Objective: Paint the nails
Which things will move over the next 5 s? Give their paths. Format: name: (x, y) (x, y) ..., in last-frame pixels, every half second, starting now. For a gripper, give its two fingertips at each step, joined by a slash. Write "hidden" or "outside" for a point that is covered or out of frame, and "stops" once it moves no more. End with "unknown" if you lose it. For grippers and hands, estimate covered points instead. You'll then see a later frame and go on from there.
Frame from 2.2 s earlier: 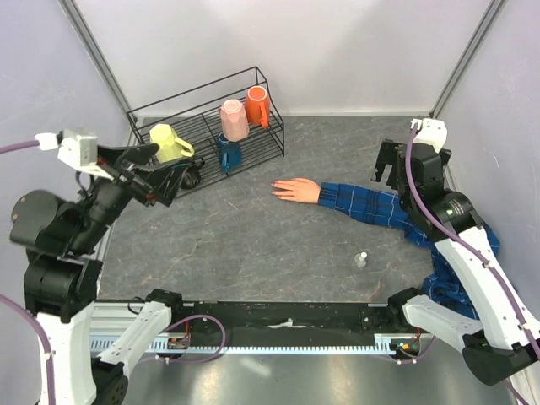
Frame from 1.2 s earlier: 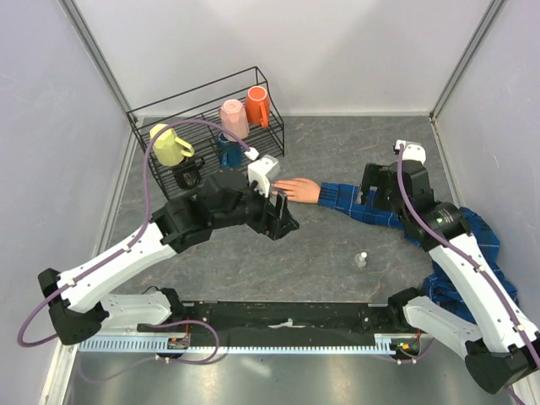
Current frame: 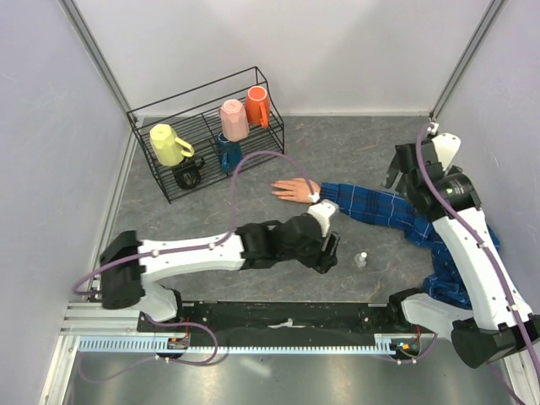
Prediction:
clear nail polish bottle: (360, 262) hidden hidden hidden hidden hidden (279, 272) (259, 282) (262, 277) (274, 273) (284, 253)
white nail polish brush cap: (364, 256) hidden hidden hidden hidden hidden hidden (249, 273) (252, 270) (264, 267) (275, 247)
robot's left gripper: (318, 250)/(335, 261) (366, 254)/(380, 262) (366, 251)/(379, 258) (360, 251)/(371, 258) (362, 255)/(364, 256) (332, 260)/(332, 260) (253, 266)/(253, 266) (258, 277)/(258, 277) (260, 272)/(260, 272) (269, 274)/(269, 274) (262, 222)/(275, 247)
robot's right gripper: (397, 181)/(431, 195) (439, 172)/(475, 194) (446, 173)/(483, 196) (438, 179)/(475, 199) (432, 182)/(469, 200) (397, 188)/(434, 195) (304, 236)/(312, 220) (271, 290)/(264, 268) (270, 295)/(260, 276) (267, 288)/(264, 281) (276, 257)/(276, 251)

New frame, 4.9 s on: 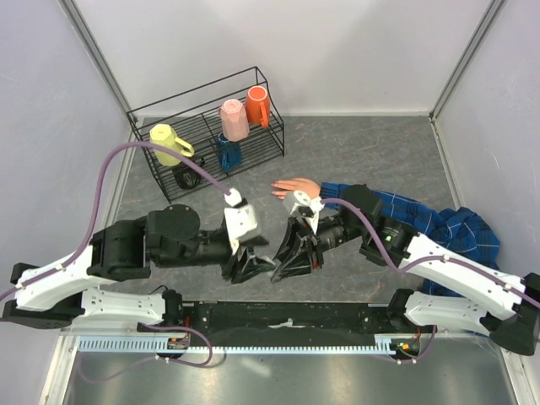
clear nail polish bottle: (278, 266) (306, 207) (310, 183) (311, 164) (309, 164) (307, 165) (308, 160) (313, 140) hidden (312, 162) (302, 166)
white nail polish brush cap: (267, 261) (303, 196) (309, 171) (312, 150) (311, 149) (308, 151) (309, 146) (313, 127) hidden (310, 149) (301, 152)
robot's left gripper: (270, 245)/(275, 265) (261, 169)/(283, 182) (283, 147)/(296, 160) (297, 144)/(296, 159) (304, 142)/(300, 153) (311, 147)/(306, 156) (312, 150)/(312, 150) (319, 127)/(319, 127) (309, 133)/(327, 140) (300, 139)/(302, 157) (306, 144)/(300, 157)
robot's right gripper: (271, 276)/(268, 270) (301, 207)/(306, 203) (303, 183)/(306, 179) (306, 165)/(306, 161) (303, 166)/(302, 162) (301, 167)/(300, 163) (300, 167)/(299, 163) (300, 142)/(305, 138) (301, 158)/(307, 155) (304, 164)/(308, 159) (295, 167)/(296, 162)

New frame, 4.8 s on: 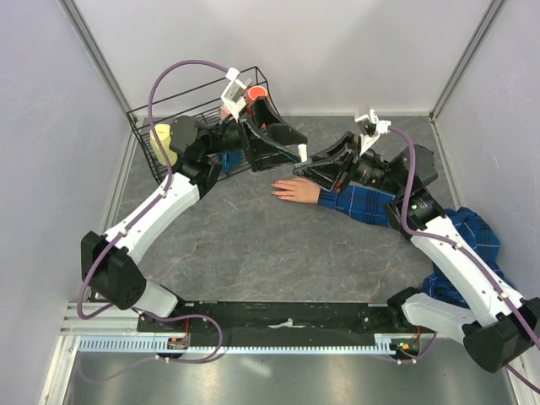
clear nail polish bottle: (303, 166) (301, 165) (304, 155) (320, 146) hidden (309, 164) (304, 168) (302, 168) (313, 147) hidden (307, 170)
white nail polish brush cap: (302, 153) (300, 151) (303, 141) (319, 131) hidden (305, 150) (302, 154) (301, 153) (310, 134) hidden (304, 157)
robot's left gripper: (307, 140)/(300, 157) (304, 148)/(299, 158) (305, 147)/(304, 149) (322, 130)/(325, 131) (311, 130)/(335, 136) (304, 144)/(305, 158) (307, 151)/(302, 170) (308, 156)/(308, 157) (319, 131)/(320, 132) (307, 135)/(333, 146) (278, 126)/(291, 140)
robot's right gripper: (296, 168)/(297, 163) (294, 165)/(294, 160) (294, 163)/(295, 158) (311, 144)/(317, 141) (311, 155)/(316, 151) (302, 164)/(304, 159) (296, 170)/(297, 165) (295, 171)/(296, 165) (301, 147)/(306, 143) (298, 168)/(303, 163) (300, 172)/(303, 166)

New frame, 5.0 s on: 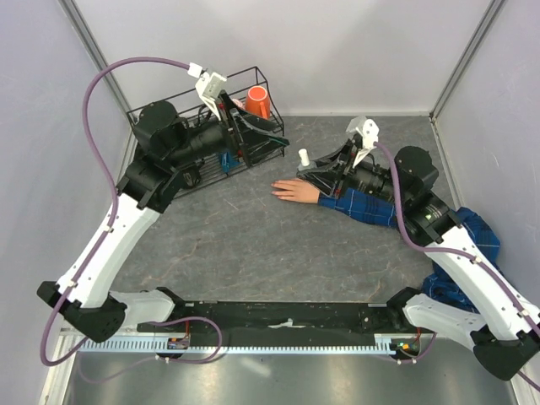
clear nail polish bottle: (307, 170) (304, 171) (303, 171) (303, 172) (307, 165) (316, 153) hidden (313, 166) (307, 165) (303, 166) (313, 158)
white nail polish brush cap: (304, 157) (303, 156) (301, 157) (302, 159) (307, 153) (314, 144) hidden (310, 153) (305, 151) (302, 152) (313, 145)
robot's left gripper: (278, 126)/(289, 141) (292, 146)/(290, 165) (302, 148)/(298, 165) (306, 150)/(304, 161) (310, 152)/(310, 153) (320, 129)/(320, 129) (320, 132)/(336, 134) (283, 130)/(296, 138) (297, 145)/(296, 161) (304, 146)/(303, 157) (313, 144)/(313, 144)
robot's right gripper: (300, 171)/(303, 166) (297, 173)/(298, 167) (295, 174)/(296, 168) (295, 175)/(296, 169) (296, 175)/(297, 169) (307, 152)/(311, 147) (313, 153)/(318, 148) (306, 166)/(310, 160) (298, 166)/(300, 160) (296, 168)/(297, 162) (301, 162)/(303, 157)

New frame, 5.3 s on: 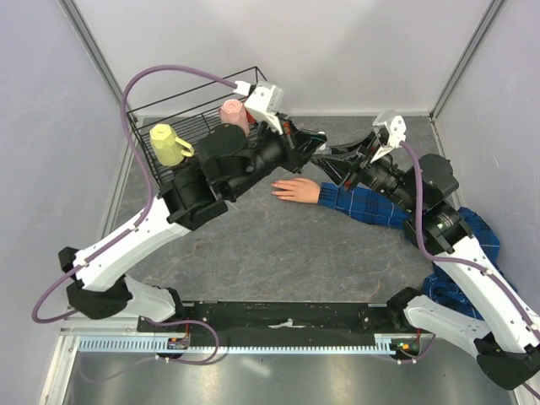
clear nail polish bottle: (321, 152) (321, 157) (314, 167) (307, 172) (306, 169) (319, 155) (316, 156) (313, 159) (309, 163) (311, 152) (319, 143)
white nail polish brush cap: (321, 139) (319, 144) (309, 154) (303, 158) (304, 155) hidden (310, 148) (311, 147) (307, 149) (309, 138) (317, 129)
robot's left gripper: (325, 136)/(325, 136) (321, 142)/(332, 145) (296, 133)/(313, 152) (313, 159)/(311, 176) (311, 156)/(311, 156) (323, 131)/(323, 131) (307, 135)/(327, 140) (303, 145)/(307, 159) (308, 145)/(308, 159) (309, 150)/(309, 150) (323, 124)/(323, 124)
robot's right gripper: (311, 155)/(316, 149) (315, 158)/(320, 153) (303, 172)/(306, 167) (298, 174)/(300, 168) (298, 170)/(300, 165) (311, 147)/(317, 143) (308, 157)/(313, 153) (306, 160)/(309, 155) (299, 168)/(300, 162) (299, 165)/(301, 160) (313, 140)/(319, 137)

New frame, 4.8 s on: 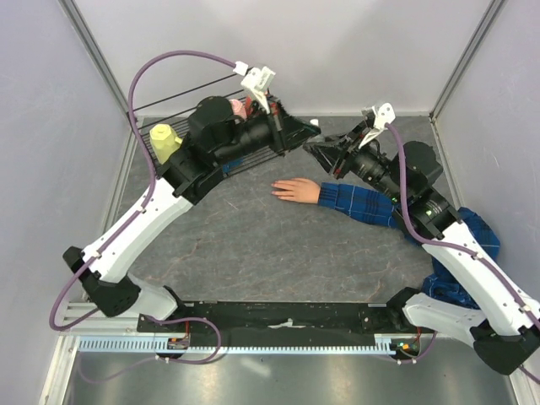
clear nail polish bottle: (315, 140) (325, 147) (312, 162) (312, 160) (305, 165) stops
white nail polish brush cap: (314, 127) (321, 133) (307, 151) (307, 148) (299, 152) (299, 152) (299, 152) (299, 152) (299, 151) (298, 149) (297, 147)
robot's left gripper: (319, 129)/(319, 129) (322, 134)/(323, 134) (290, 132)/(310, 140) (287, 132)/(294, 145) (288, 134)/(297, 139) (296, 143)/(304, 147) (300, 146)/(306, 149) (300, 150)/(304, 152) (300, 146)/(302, 147) (298, 144)/(300, 145) (298, 141)/(300, 142)
robot's right gripper: (305, 145)/(310, 141) (315, 150)/(321, 146) (304, 165)/(309, 159) (303, 165)/(306, 160) (298, 169)/(301, 164) stops

